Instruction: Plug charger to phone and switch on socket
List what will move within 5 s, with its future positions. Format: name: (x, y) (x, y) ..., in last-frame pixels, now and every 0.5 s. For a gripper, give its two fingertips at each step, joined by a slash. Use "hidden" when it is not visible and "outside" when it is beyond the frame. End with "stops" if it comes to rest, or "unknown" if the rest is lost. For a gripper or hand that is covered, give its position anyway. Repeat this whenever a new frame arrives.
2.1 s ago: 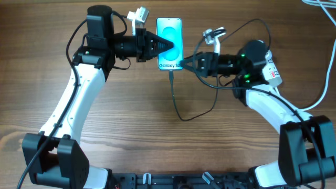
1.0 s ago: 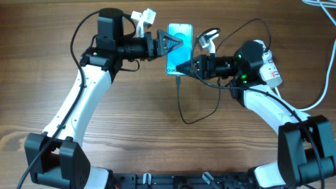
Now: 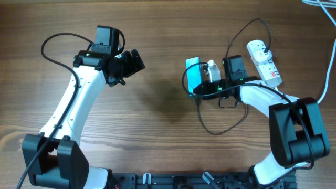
phone with turquoise screen: (194, 77) (190, 79) (187, 81) stops
robot's left gripper: (121, 75)/(142, 64) (121, 75)/(142, 64) (121, 75)/(142, 63) (120, 76)/(142, 63) (120, 76)/(142, 63) (120, 76)/(142, 63) (120, 76)/(142, 64) (120, 76)/(142, 63) (120, 76)/(142, 63) (95, 65)/(121, 52) (86, 92)/(109, 83)
robot's right gripper: (195, 91)/(196, 91) (192, 92)/(199, 89) (206, 66)/(224, 64) (283, 56)/(307, 68) (271, 59)/(292, 71) (269, 63)/(290, 74) (272, 61)/(296, 72) (281, 37)/(304, 47) stops

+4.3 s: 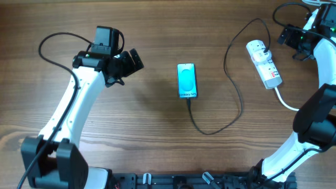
robot's left gripper: (117, 75)/(140, 63) (86, 98)/(113, 87) (81, 95)/(104, 91) (83, 91)/(105, 93) (95, 93)/(116, 95) (100, 101)/(122, 99) stops
robot's right gripper: (281, 37)/(304, 47) (281, 37)/(304, 47) (281, 37)/(304, 47) (281, 37)/(304, 47) (281, 37)/(304, 47) (281, 37)/(304, 47) (281, 37)/(304, 47) (267, 18)/(297, 23) (233, 78)/(256, 77) (233, 103)/(257, 103) (248, 96)/(276, 97)

